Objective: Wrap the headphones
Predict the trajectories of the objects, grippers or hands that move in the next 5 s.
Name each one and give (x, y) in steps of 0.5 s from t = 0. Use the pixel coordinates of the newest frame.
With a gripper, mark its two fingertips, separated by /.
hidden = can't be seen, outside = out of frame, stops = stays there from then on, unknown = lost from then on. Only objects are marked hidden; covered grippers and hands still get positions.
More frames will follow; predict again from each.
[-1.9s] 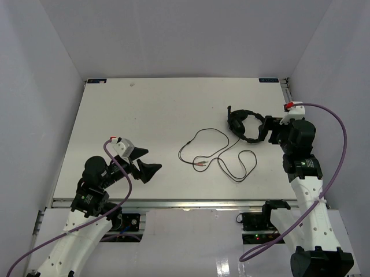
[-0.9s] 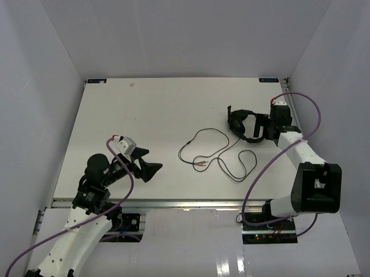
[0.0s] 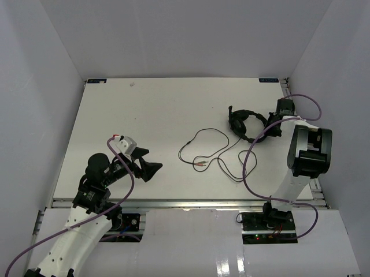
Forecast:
black wired headphones: (246, 125) (227, 140) (225, 111) (230, 90) (237, 85) (242, 83) (243, 84) (241, 89) (236, 101) (237, 124) (235, 152)
robot's left gripper: (149, 150)/(162, 163) (149, 148)/(162, 161) (165, 144)/(174, 159) (207, 149)/(217, 166) (232, 145)/(242, 161) (237, 155)/(243, 162) (240, 159)/(240, 159) (233, 167)/(233, 167) (208, 156)/(208, 156) (189, 142)/(189, 142) (188, 135)/(188, 135)
robot's right gripper: (265, 133)/(266, 134) (246, 137)/(246, 137) (241, 98)/(242, 97) (254, 82)/(255, 82) (257, 81)/(258, 81) (262, 80)/(263, 80) (264, 80)/(264, 80) (262, 85)/(262, 85) (256, 89)/(257, 89) (253, 101)/(254, 101) (244, 126)/(244, 126)

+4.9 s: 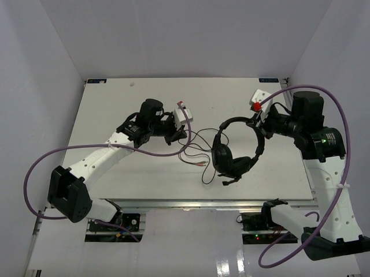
black wired headphones: (236, 151) (232, 155) (227, 155) (226, 150) (223, 143) (219, 140) (217, 135) (215, 130) (212, 125) (211, 123) (211, 119)
robot's left gripper: (187, 136)/(187, 136) (192, 135)/(192, 135) (198, 135)/(198, 135) (197, 138)/(197, 138) (195, 143)/(195, 143) (194, 150)/(194, 150) (200, 150)/(200, 150) (211, 134)/(211, 134) (213, 127)/(213, 127) (227, 126)/(227, 126) (230, 126)/(233, 125)
robot's right gripper: (246, 122)/(246, 121) (243, 128)/(243, 127) (237, 127)/(237, 127) (237, 127)/(237, 126) (236, 116)/(236, 115) (233, 110)/(233, 109) (233, 103)/(233, 102) (234, 104)/(235, 103) (235, 106)/(235, 106) (232, 110)/(233, 109) (233, 109)/(234, 109)

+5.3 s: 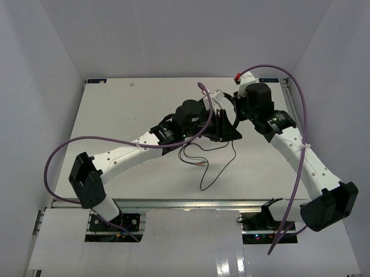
black wired headphones: (211, 117) (210, 114) (211, 113) (212, 113) (214, 109) (220, 106) (223, 109) (225, 125) (227, 148) (225, 156) (220, 154)
robot's left gripper: (237, 135)/(242, 137) (235, 163)/(240, 168) (231, 171)/(235, 177) (211, 168)/(220, 181) (221, 153)/(232, 166) (224, 156)/(232, 163) (226, 165)/(226, 165) (208, 159)/(208, 159) (194, 125)/(194, 125) (199, 138)/(199, 138) (201, 136)/(201, 136)
robot's right gripper: (235, 109)/(236, 108) (235, 108)/(236, 108) (237, 107)/(237, 107) (234, 108)/(235, 108) (238, 102)/(239, 102) (244, 98)/(244, 97) (247, 96)/(248, 96) (241, 107)/(241, 107) (242, 127)/(242, 126) (239, 131)/(239, 130) (234, 126)/(234, 126)

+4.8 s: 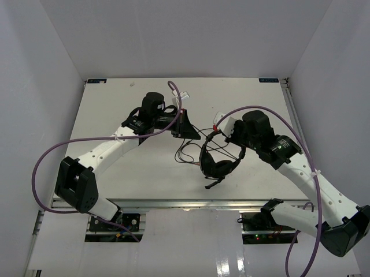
black wired headphones: (221, 159) (219, 148) (220, 136) (219, 120) (218, 107) (220, 101) (224, 102) (224, 105) (224, 106) stops
robot's left gripper: (200, 137)/(200, 137) (201, 136)/(201, 136) (202, 139)/(202, 139) (211, 145)/(211, 145) (230, 172)/(232, 174) (224, 189)/(225, 192) (214, 174)/(219, 183) (215, 166)/(224, 180) (215, 160)/(224, 171) (216, 179)/(221, 194) (225, 161)/(234, 174)
robot's right gripper: (232, 132)/(233, 131) (236, 122)/(237, 122) (239, 114)/(240, 113) (240, 106)/(240, 106) (243, 99)/(244, 98) (246, 93)/(246, 93) (247, 94)/(248, 94) (245, 96)/(246, 96) stops

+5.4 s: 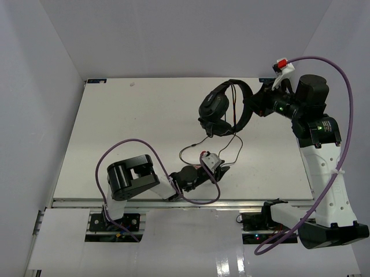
black wired headphones: (224, 109) (224, 116) (231, 143) (229, 157) (225, 157) (220, 147) (220, 143) (221, 141) (219, 134) (214, 124) (212, 119)
robot's left gripper: (225, 161)/(230, 166) (221, 170)/(221, 170) (196, 142)/(196, 142) (199, 133)/(199, 133) (196, 147)/(196, 147) (201, 140)/(201, 140) (199, 147)/(200, 147) (194, 155)/(195, 155) (198, 157)/(198, 158) (209, 159)/(210, 159) (196, 157)/(199, 164)
robot's right gripper: (244, 99)/(244, 99) (240, 103)/(241, 103) (244, 119)/(245, 118) (241, 134)/(242, 133) (239, 127)/(239, 126) (233, 118)/(234, 117) (238, 117)/(238, 116) (238, 115)/(238, 114) (235, 109)/(236, 108) stops

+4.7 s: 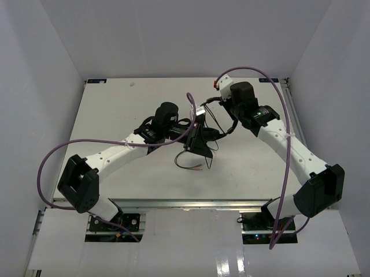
black wired headphones: (214, 121) (211, 118) (211, 117) (210, 116) (210, 116) (212, 117) (213, 122) (212, 130) (208, 139) (204, 144) (201, 133)
robot's left gripper: (212, 156)/(213, 156) (192, 166)/(197, 173) (204, 167)/(215, 172) (204, 154)/(218, 160) (210, 143)/(220, 146) (217, 154)/(217, 154) (204, 153)/(204, 153) (199, 142)/(199, 142) (206, 128)/(206, 128) (216, 123)/(216, 123) (222, 119)/(222, 119)
robot's right gripper: (232, 107)/(233, 107) (234, 107)/(234, 106) (234, 108)/(234, 107) (232, 108)/(233, 108) (231, 108)/(232, 107) (233, 108)/(234, 108) (235, 114)/(235, 114) (231, 118)/(232, 118) (224, 126)/(224, 126) (222, 128)/(222, 127) (220, 127)/(221, 127)

